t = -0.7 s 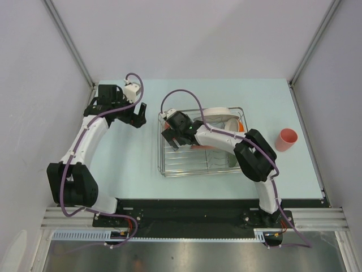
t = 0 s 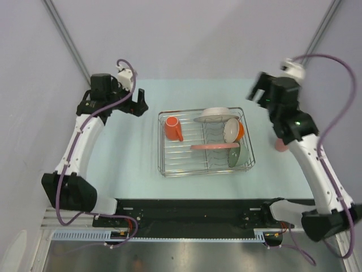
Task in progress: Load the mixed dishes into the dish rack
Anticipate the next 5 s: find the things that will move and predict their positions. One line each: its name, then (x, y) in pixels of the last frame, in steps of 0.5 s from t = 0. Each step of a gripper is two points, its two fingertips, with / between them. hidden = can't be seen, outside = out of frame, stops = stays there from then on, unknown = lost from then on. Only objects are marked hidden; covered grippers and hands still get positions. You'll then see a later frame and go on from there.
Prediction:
pink cup: (286, 140) (285, 141) (285, 142) (285, 143) (250, 100) (211, 97) (188, 103) (181, 101) (177, 98) (172, 99) (168, 102)
robot's left gripper: (131, 100)/(148, 107) (137, 99)/(154, 107) (134, 107)/(151, 113) (134, 111)/(148, 117) (147, 91)/(155, 98) (158, 93)/(157, 95) (164, 91)/(160, 95) (172, 94)/(173, 95) (173, 101)/(175, 102) (174, 100)/(175, 101) (168, 102)/(171, 103)
robot's right gripper: (251, 89)/(272, 96) (281, 125)/(294, 136) (277, 130)/(287, 139) (280, 137)/(280, 137) (250, 87)/(251, 88) (203, 95)/(202, 95) (190, 100)/(190, 101) (183, 98)/(183, 99) (178, 93)/(178, 94) (171, 96)/(170, 96) (173, 98)/(172, 100)

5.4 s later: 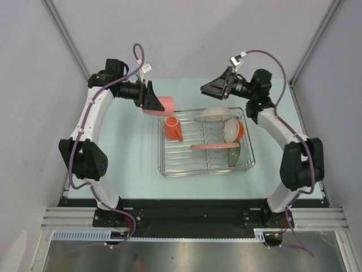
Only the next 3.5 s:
pink cup: (158, 106) (165, 128) (166, 144) (171, 147) (171, 153) stops
robot's left gripper: (159, 107)/(165, 109) (164, 129)/(170, 137) (164, 141)/(170, 152) (168, 143)/(173, 154) (170, 148)/(175, 160) (169, 146)/(176, 161) (167, 140)/(174, 157) (145, 103)/(159, 119)
robot's right gripper: (200, 88)/(201, 91) (220, 86)/(225, 88) (226, 91)/(233, 94) (229, 93)/(236, 96) (229, 93)/(236, 97) (228, 93)/(238, 98) (228, 95)/(239, 100) (219, 111)/(238, 112)

